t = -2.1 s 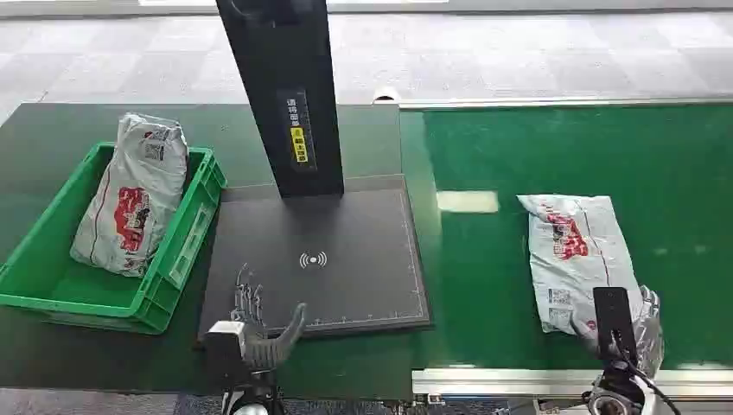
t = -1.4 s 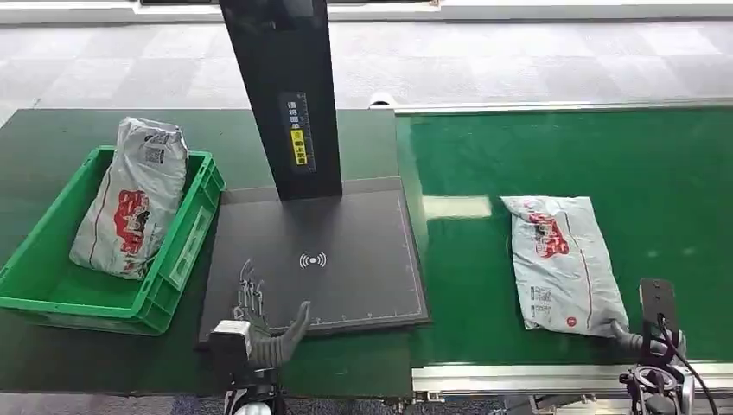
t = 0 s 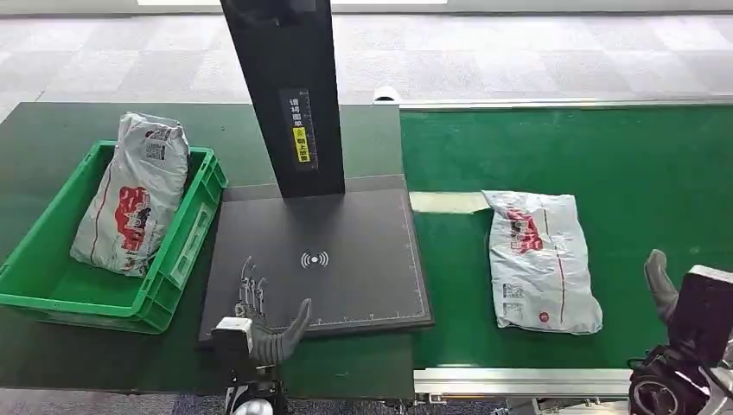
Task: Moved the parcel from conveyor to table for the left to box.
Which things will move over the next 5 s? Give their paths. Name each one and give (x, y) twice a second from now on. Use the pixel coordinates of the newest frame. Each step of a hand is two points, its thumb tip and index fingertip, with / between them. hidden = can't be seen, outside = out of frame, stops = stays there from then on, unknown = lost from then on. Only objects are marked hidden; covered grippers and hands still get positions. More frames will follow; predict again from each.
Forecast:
grey plastic parcel with red print: (541, 263) (531, 263) (520, 261) (505, 259) (498, 260) (513, 257) (481, 245) (372, 237) (343, 239) (354, 250) (365, 260)
left robot hand: (308, 300)/(251, 257) (314, 301)/(260, 255) (317, 299)/(263, 252) (313, 298)/(257, 252) (310, 298)/(255, 252) (308, 300)/(252, 255) (302, 297)/(244, 254) (298, 291)/(239, 253) (304, 288)/(247, 247) (336, 291)/(287, 228) (368, 294)/(326, 209)
right robot hand: (656, 251)/(724, 271) (596, 275)/(669, 242) (542, 305)/(569, 279) (542, 287)/(550, 275) (542, 283)/(545, 275) (560, 252)/(561, 245) (514, 225)/(514, 214) (404, 192)/(399, 181) (374, 197)/(374, 184) (419, 263)/(446, 238) (464, 330)/(517, 292)

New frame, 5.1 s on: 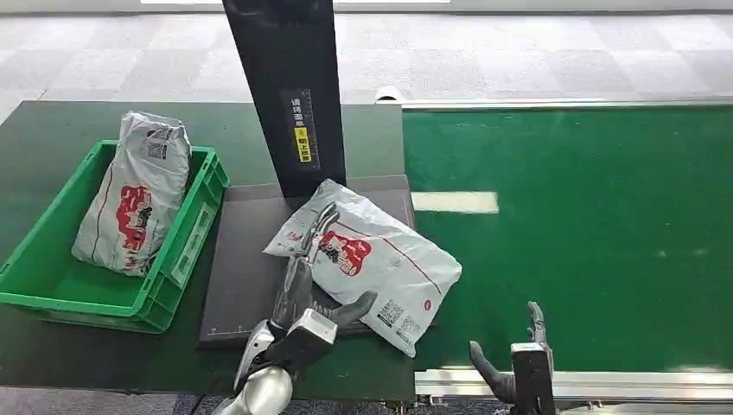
grey plastic parcel with red print: (368, 263) (367, 257) (367, 252) (354, 245) (227, 177) (129, 144) (102, 148) (90, 158) (101, 163) (189, 239) (276, 316)
left robot hand: (374, 295)/(334, 205) (386, 297)/(367, 228) (397, 299)/(400, 251) (380, 277)/(390, 246) (218, 195)/(187, 159) (106, 129)/(61, 115) (82, 122)/(44, 119) (75, 129)/(47, 133) (52, 129)/(26, 130) (128, 212)/(84, 180) (205, 295)/(142, 230)
right robot hand: (473, 343)/(531, 303) (460, 330)/(523, 291) (447, 317)/(514, 280) (436, 313)/(505, 276) (438, 334)/(506, 297) (434, 338)/(501, 304) (429, 340)/(493, 304) (424, 343)/(486, 303) (421, 340)/(486, 299) (428, 337)/(494, 297) (435, 333)/(502, 294)

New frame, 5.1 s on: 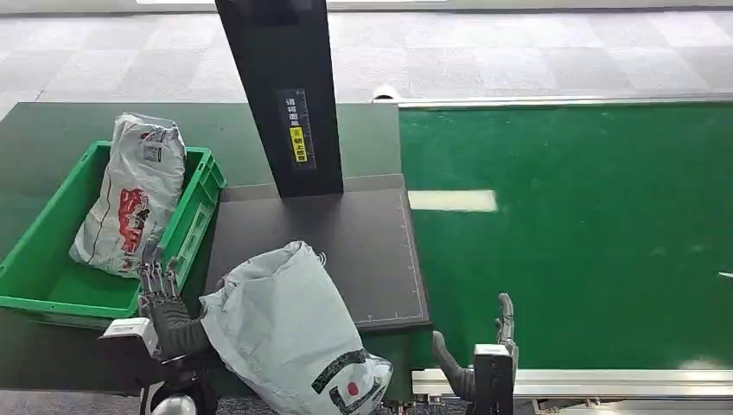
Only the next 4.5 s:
grey plastic parcel with red print: (293, 331) (292, 328) (291, 327) (291, 327) (292, 326) (295, 325) (285, 317) (219, 259) (153, 201) (101, 155)
crumpled white plastic parcel: hidden hidden hidden (731, 222) (727, 226) (725, 233) (722, 244) (719, 249) (717, 255) (715, 259)
left robot hand: (220, 312)/(153, 240) (194, 297)/(162, 258) (207, 295)/(190, 262) (279, 311)/(247, 246) (320, 336)/(302, 266) (330, 309)/(310, 279) (294, 301)/(277, 281) (216, 238)/(196, 221) (138, 175)/(115, 161) (76, 124)/(50, 114)
right robot hand: (436, 332)/(504, 293) (435, 332)/(500, 291) (433, 332)/(497, 290) (432, 332)/(495, 289) (432, 333)/(495, 289) (429, 333)/(491, 288) (428, 332)/(489, 286) (423, 334)/(484, 290) (419, 336)/(479, 295) (416, 338)/(475, 298)

